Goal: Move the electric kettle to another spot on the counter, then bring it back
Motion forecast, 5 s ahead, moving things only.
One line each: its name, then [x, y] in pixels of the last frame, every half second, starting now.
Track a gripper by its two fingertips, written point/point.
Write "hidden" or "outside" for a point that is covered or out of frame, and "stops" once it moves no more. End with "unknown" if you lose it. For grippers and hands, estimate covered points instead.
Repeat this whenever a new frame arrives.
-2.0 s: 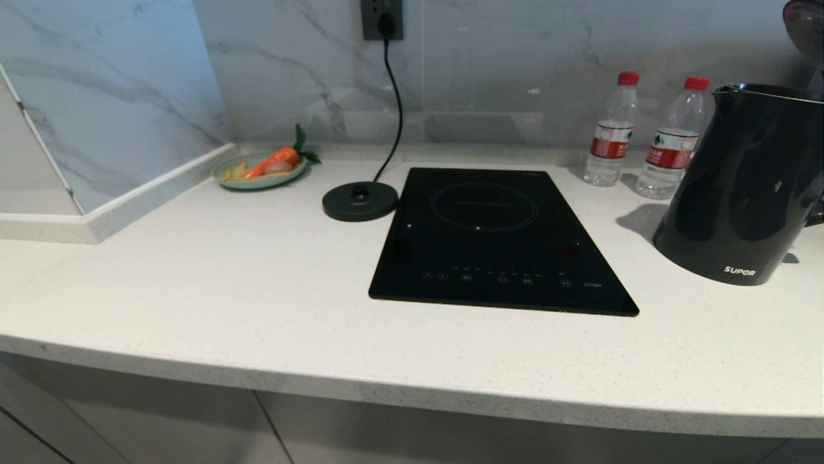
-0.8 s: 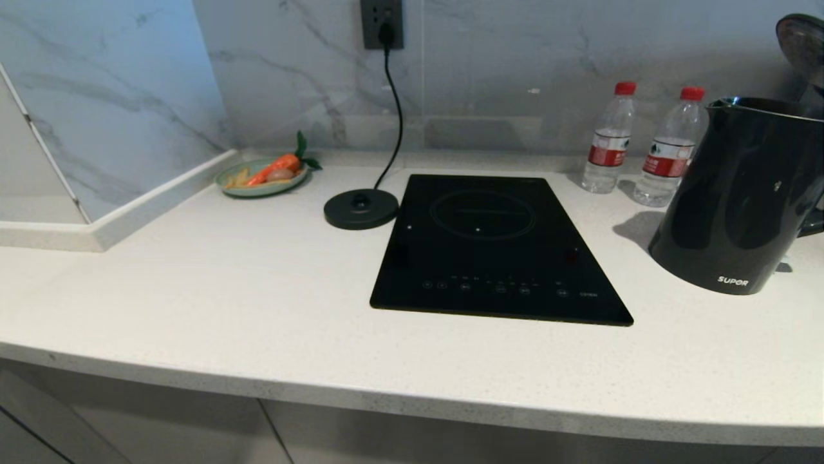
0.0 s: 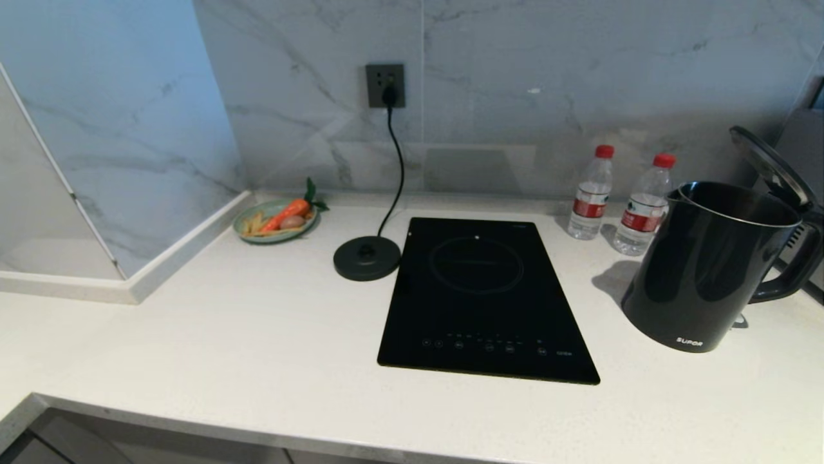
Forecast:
black electric kettle: [712, 258] [696, 292] [687, 310] stops
robot's right gripper: outside outside outside outside outside outside outside outside outside [752, 131]/[754, 131] [764, 135]/[767, 136]

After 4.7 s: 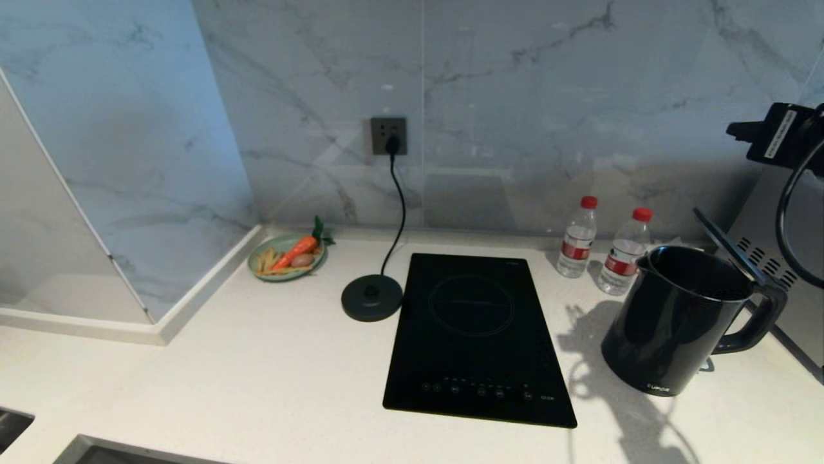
robot's right gripper: [759, 125]/[761, 126] [770, 148]/[773, 148] [776, 129]/[778, 130] [783, 148]/[785, 149] [764, 185]/[766, 186] [754, 204]/[756, 206] [739, 217]/[740, 219] [733, 221]/[735, 222] [723, 232]/[725, 233] [715, 239]/[717, 240] [706, 251]/[708, 252]

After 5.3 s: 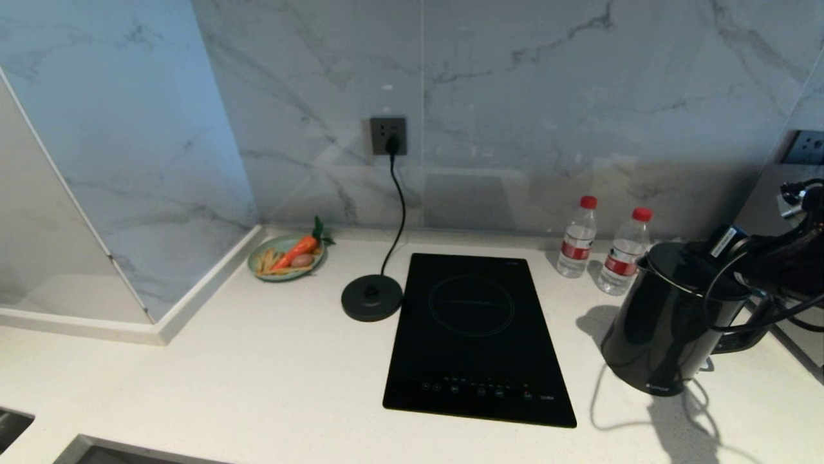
black electric kettle: [685, 316] [685, 316] [685, 316] [685, 316] [685, 316] [685, 316] [685, 316] [694, 312] [711, 307] [724, 304] [725, 304]
robot's right gripper: [708, 246]/[709, 247] [731, 225]/[732, 226] [808, 249]/[811, 250] outside outside outside outside outside outside outside outside

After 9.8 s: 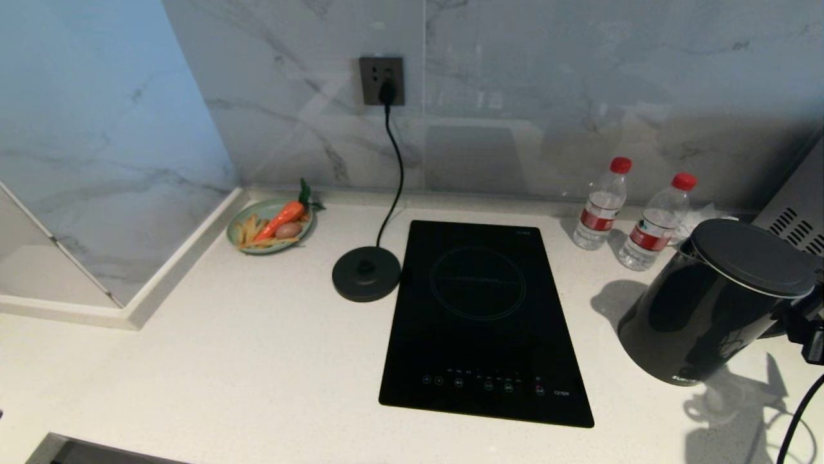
black electric kettle: [720, 300] [720, 300] [719, 299] [714, 296] [708, 292] [704, 290] stops

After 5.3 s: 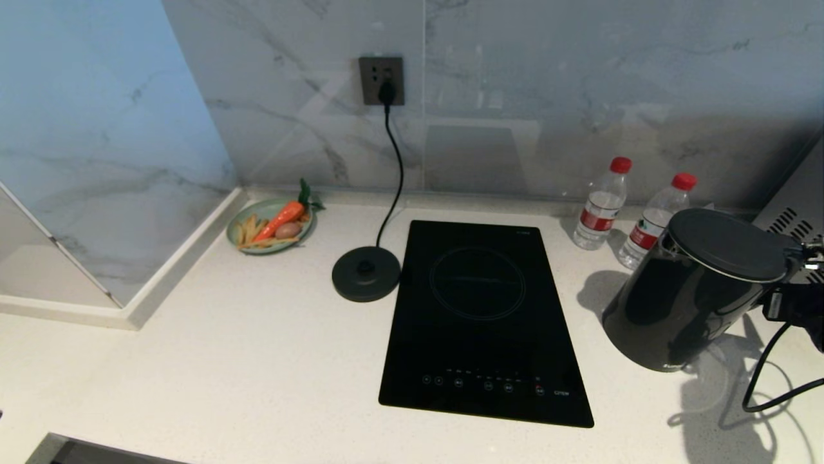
black electric kettle: [699, 286] [701, 281] [702, 279] [695, 278] [694, 285] [689, 291] [686, 291] [686, 291] [686, 291] [683, 289] [678, 286]
robot's right gripper: [814, 271]/[817, 271] [813, 268]/[816, 268] [813, 275]/[817, 275] [809, 272]/[812, 271] [808, 298]/[812, 298] [800, 316]/[803, 315] [799, 310]/[802, 309] [799, 312]/[803, 311] [798, 312]/[801, 311] [795, 290]/[798, 289] [792, 287]/[795, 287]

